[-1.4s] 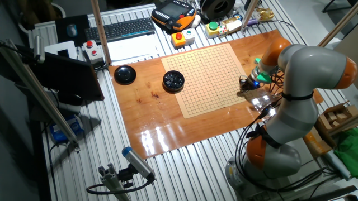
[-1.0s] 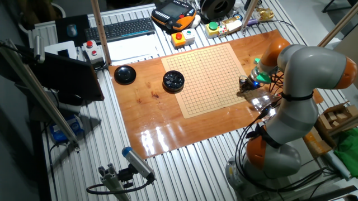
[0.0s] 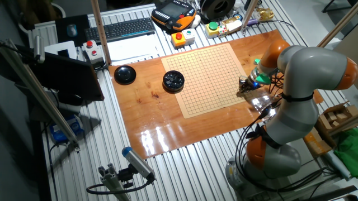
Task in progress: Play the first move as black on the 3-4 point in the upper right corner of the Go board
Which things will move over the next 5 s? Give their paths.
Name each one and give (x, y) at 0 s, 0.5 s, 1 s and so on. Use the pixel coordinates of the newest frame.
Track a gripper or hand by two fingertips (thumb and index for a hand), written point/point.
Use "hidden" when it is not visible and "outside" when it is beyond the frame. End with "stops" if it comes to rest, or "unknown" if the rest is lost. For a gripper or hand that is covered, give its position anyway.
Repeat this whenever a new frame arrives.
gripper: (239, 90)/(242, 91) (239, 90)/(242, 91) (239, 90)/(242, 90) (239, 90)/(242, 90) (239, 90)/(242, 90) (239, 90)/(242, 90) (239, 90)/(242, 90) (240, 89)/(243, 89) (244, 85)/(244, 85) (245, 79)/(245, 79) (249, 74)/(249, 74)

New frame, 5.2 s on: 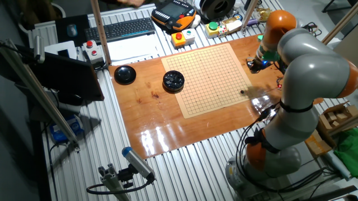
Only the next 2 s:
human hand: (143, 1)/(138, 6) (129, 9)/(128, 15) (133, 13)/(132, 19) (137, 15)/(136, 21) (141, 16)/(141, 22)

